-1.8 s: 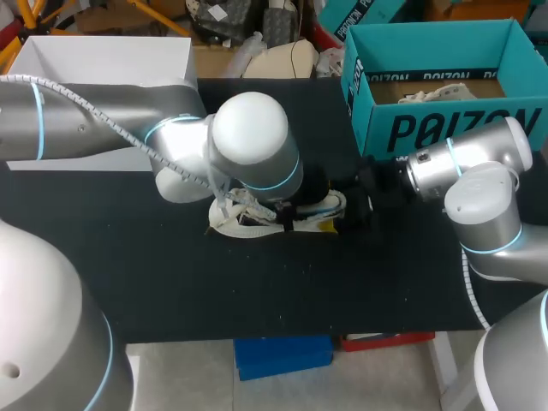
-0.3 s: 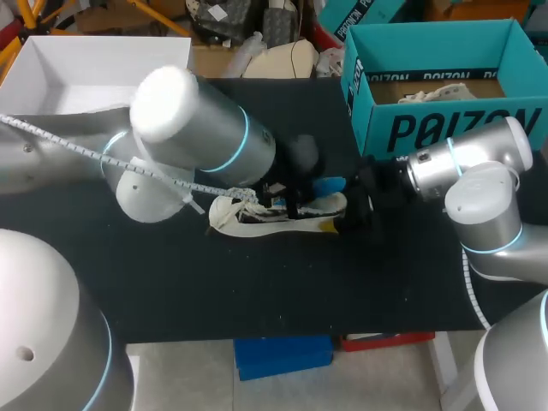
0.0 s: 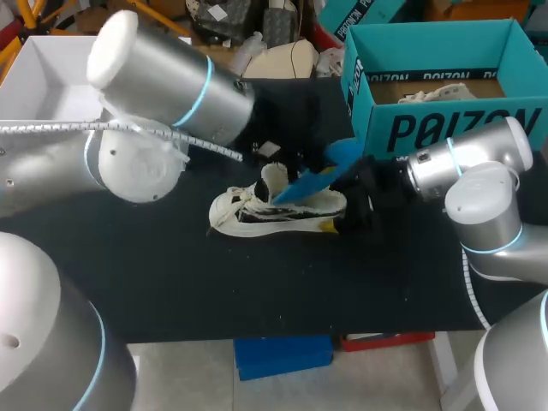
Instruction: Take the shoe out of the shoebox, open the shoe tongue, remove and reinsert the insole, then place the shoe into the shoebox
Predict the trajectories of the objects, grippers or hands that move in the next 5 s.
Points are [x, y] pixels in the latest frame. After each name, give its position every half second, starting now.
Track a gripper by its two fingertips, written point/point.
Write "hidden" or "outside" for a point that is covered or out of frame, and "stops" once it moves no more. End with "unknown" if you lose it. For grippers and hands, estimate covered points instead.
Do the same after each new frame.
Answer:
blue and white insole: [314, 176] [318, 144] [305, 150] [280, 141] [277, 127] [288, 113] [284, 117] stops
robot's left gripper: [336, 165]/[337, 168] [327, 123]/[326, 125] [304, 120]/[303, 121] [280, 101]/[279, 101] [279, 82]/[278, 82] [285, 65]/[284, 66] [282, 71]/[282, 72] stops
robot's right gripper: [318, 226]/[316, 199] [318, 226]/[316, 199] [318, 226]/[316, 199] [318, 226]/[316, 199] [318, 226]/[316, 199] [318, 226]/[316, 199] [323, 225]/[323, 194] [334, 216]/[333, 183] [328, 210]/[323, 176] [320, 212]/[314, 178] [316, 215]/[309, 182]

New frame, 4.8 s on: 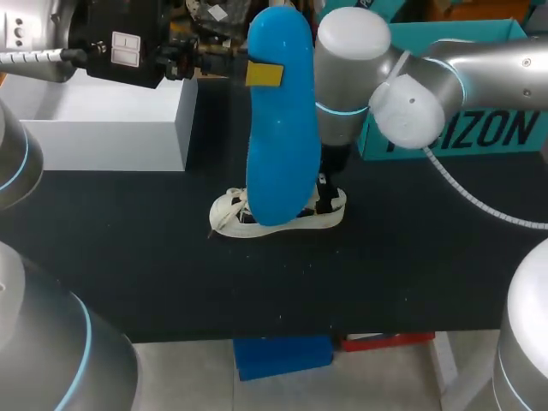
robot's right gripper: [317, 214]/[310, 181] [315, 217]/[308, 183] [313, 214]/[305, 182] [320, 211]/[311, 180] [326, 215]/[319, 183] [329, 218]/[322, 187] [337, 224]/[330, 193] [336, 210]/[331, 177] [316, 197]/[308, 163] [294, 196]/[286, 165] [284, 202]/[279, 177]

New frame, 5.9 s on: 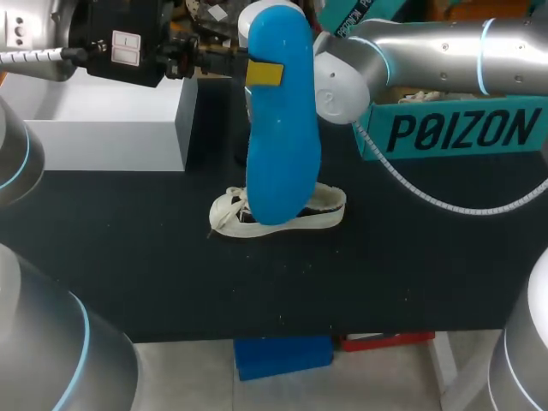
white and black sneaker: [278, 209] [292, 178] [291, 171] [291, 169] [292, 177] [294, 183] stops
robot's right gripper: [279, 195]/[279, 193] [298, 163]/[298, 162] [303, 150]/[304, 149] [304, 157]/[306, 157] [305, 171]/[306, 171] [306, 182]/[307, 181] [292, 161]/[322, 164] [305, 148]/[344, 160] [306, 149]/[344, 163] [325, 134]/[354, 161] [342, 129]/[356, 163]

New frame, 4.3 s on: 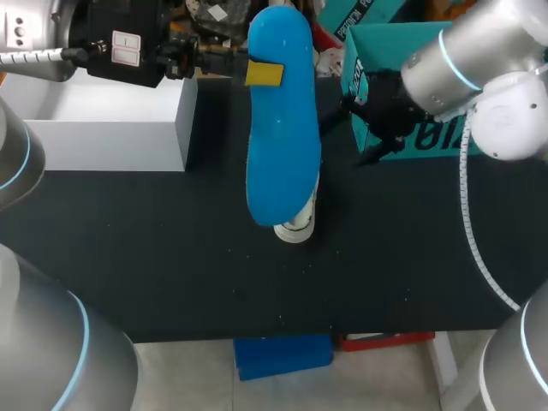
blue and white insole: [283, 118] [283, 118] [288, 114] [308, 125] [325, 131] [337, 144] [327, 190] [303, 221] [287, 247] [282, 258] [282, 233]
robot's left gripper: [281, 73]/[281, 74] [281, 73]/[281, 74] [281, 73]/[281, 74] [312, 106]/[312, 109] [328, 128]/[327, 132] [350, 148]/[349, 153] [316, 208]/[314, 211] [292, 257]/[291, 259] [282, 271]/[281, 273] [277, 299]/[276, 301] [279, 271]/[279, 272]
robot's right gripper: [315, 140]/[349, 162] [336, 130]/[356, 161] [348, 129]/[354, 163] stops

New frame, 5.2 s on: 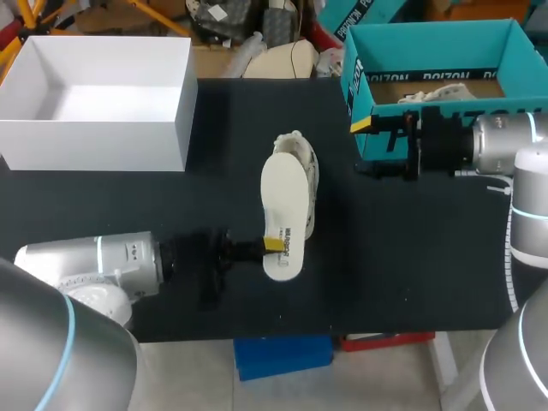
blue and white insole: [284, 215] [300, 175] stops
robot's left gripper: [283, 248]/[282, 249] [298, 205]/[297, 206] [299, 201]/[299, 202] [299, 201]/[298, 202] [299, 201]/[298, 202] [299, 201]/[298, 202] [299, 201]/[298, 202] [284, 186]/[272, 199] [291, 165]/[262, 177] [304, 186]/[266, 182] [303, 188]/[259, 178]
robot's right gripper: [350, 131]/[353, 165] [350, 131]/[353, 165] [336, 132]/[338, 159] [309, 150]/[311, 163] [299, 157]/[301, 164] [295, 160]/[296, 165] stops

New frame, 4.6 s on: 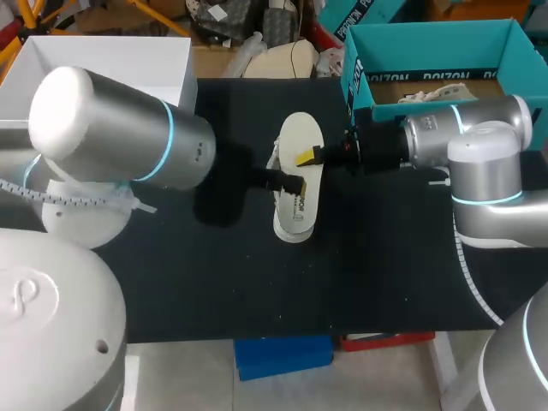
robot's left gripper: [303, 190]/[264, 183] [305, 183]/[259, 178] [312, 179]/[262, 188] [325, 180]/[275, 186] [323, 151]/[275, 158] [318, 116]/[273, 123] [317, 104]/[273, 111] [316, 125]/[271, 131] [312, 173]/[265, 177] [310, 191]/[262, 194] [288, 192]/[246, 202]

